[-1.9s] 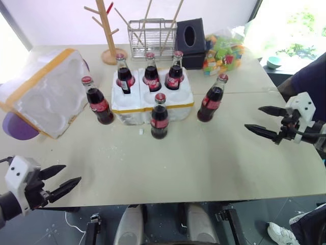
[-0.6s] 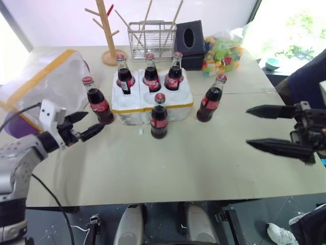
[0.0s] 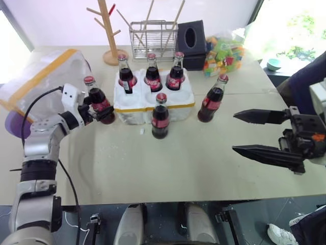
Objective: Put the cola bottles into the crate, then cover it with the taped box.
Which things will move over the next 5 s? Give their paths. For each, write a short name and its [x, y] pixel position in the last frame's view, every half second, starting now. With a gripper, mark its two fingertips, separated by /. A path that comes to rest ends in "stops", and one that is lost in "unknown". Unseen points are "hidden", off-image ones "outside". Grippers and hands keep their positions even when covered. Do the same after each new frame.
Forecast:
glass cola bottle: [100, 102] [95, 104] [98, 84] [147, 70] [159, 77] [160, 86] [160, 89] [158, 90] stops
glass cola bottle: [160, 118] [158, 118] [164, 117] [164, 117] [164, 117] [164, 117] [164, 117] [158, 118] [151, 118] [138, 112] [135, 104]
white foam box with yellow tape: [47, 93] [44, 94] [53, 91] [52, 91] [52, 91] [53, 91] [55, 91] [52, 91] [50, 92] stops
left gripper: [95, 98]/[114, 108] [93, 101]/[110, 109] [103, 83]/[116, 95] [151, 70]/[162, 80] [159, 77]/[169, 91] [143, 92]/[150, 111] [139, 110]/[148, 131] [144, 112]/[152, 130] [148, 114]/[157, 128] [141, 107]/[151, 119] [137, 99]/[147, 112]
right gripper: [233, 116]/[232, 148] [229, 111]/[227, 141] [231, 116]/[226, 143] [237, 118]/[228, 143] [239, 120]/[228, 145] [232, 120]/[223, 145] [226, 119]/[219, 143] [227, 118]/[219, 142] [228, 118]/[219, 141] [229, 117]/[220, 139] [230, 116]/[218, 136]

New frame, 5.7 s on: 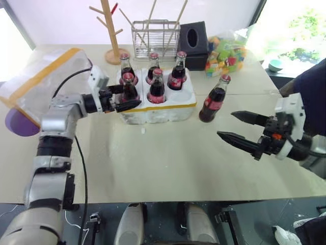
glass cola bottle: [156, 90] [156, 90] [153, 90] [151, 90] [148, 90] [148, 90] [147, 90] [146, 89] [146, 89] [148, 89] [150, 89]
glass cola bottle: [130, 93] [127, 92] [123, 92] [121, 92] [118, 93] [117, 93] [117, 93] [115, 93] [116, 92] [118, 92] [120, 91]
glass cola bottle: [213, 100] [213, 100] [211, 97] [207, 84] [180, 69] [174, 84] [173, 87] [172, 86] [172, 86] [174, 86] [176, 86]
white foam box with yellow tape: [50, 92] [48, 93] [44, 94] [41, 95] [38, 95] [38, 95] [39, 96] [39, 95] [54, 78] [88, 37] [125, 19]
left gripper: [132, 87]/[142, 102] [131, 89]/[136, 114] [140, 104]/[145, 129] [137, 104]/[144, 128] [129, 98]/[139, 119] [104, 101]/[115, 123] [42, 114]/[58, 134] outside [18, 106]/[32, 114] [45, 60]/[53, 68] [75, 32]/[78, 39]
right gripper: [230, 113]/[216, 132] [233, 102]/[215, 110] [217, 99]/[201, 105] [209, 86]/[194, 91] [181, 72]/[167, 79] [181, 82]/[168, 96] [201, 82]/[194, 103] [212, 82]/[208, 111] [217, 81]/[213, 112] [223, 85]/[217, 111] [229, 88]/[220, 110]

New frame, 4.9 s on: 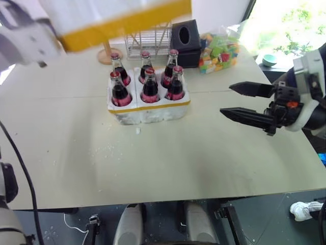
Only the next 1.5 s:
white foam box with yellow tape: [116, 5] [150, 63] [150, 71] [147, 75]
left gripper: [66, 23]/[70, 31] [102, 60]/[104, 68] [96, 70]/[101, 90] [61, 81]/[77, 100]
right gripper: [228, 87]/[220, 110] [230, 90]/[220, 110] [233, 96]/[223, 116] [244, 109]/[233, 125]

